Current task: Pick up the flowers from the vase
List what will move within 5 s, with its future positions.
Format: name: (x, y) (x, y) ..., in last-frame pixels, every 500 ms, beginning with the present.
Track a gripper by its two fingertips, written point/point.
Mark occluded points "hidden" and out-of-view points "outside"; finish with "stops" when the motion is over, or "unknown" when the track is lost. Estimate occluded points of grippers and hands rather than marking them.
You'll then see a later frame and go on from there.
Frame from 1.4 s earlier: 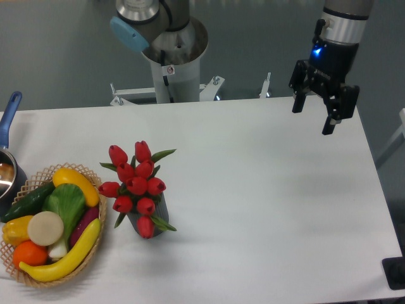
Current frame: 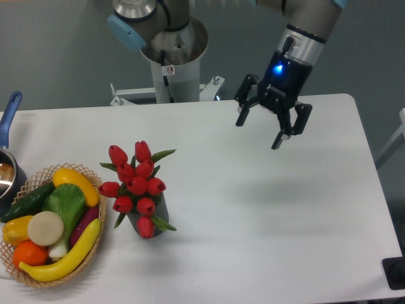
red tulip bouquet: (137, 189) (137, 189) (137, 189) (137, 189) (137, 189) (137, 189) (136, 189) (131, 188) (134, 185) (142, 174) (151, 161)
gripper: (275, 146)/(241, 125) (240, 159)/(209, 135) (199, 176)/(172, 147) (174, 186)/(148, 155) (167, 195)/(143, 163) (157, 200)/(135, 169) (146, 205)/(127, 176) (138, 201)/(128, 185) (140, 200)/(131, 186) (144, 193)/(132, 178) (150, 185)/(136, 169)

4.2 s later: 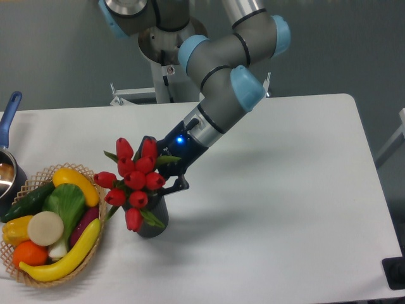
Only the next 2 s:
red tulip bouquet: (135, 183) (145, 170) (155, 156) (164, 141) (178, 128)
gripper: (141, 199)/(132, 184) (143, 190)/(131, 175) (153, 181)/(139, 165) (162, 168)/(147, 153) (168, 156)/(151, 139)

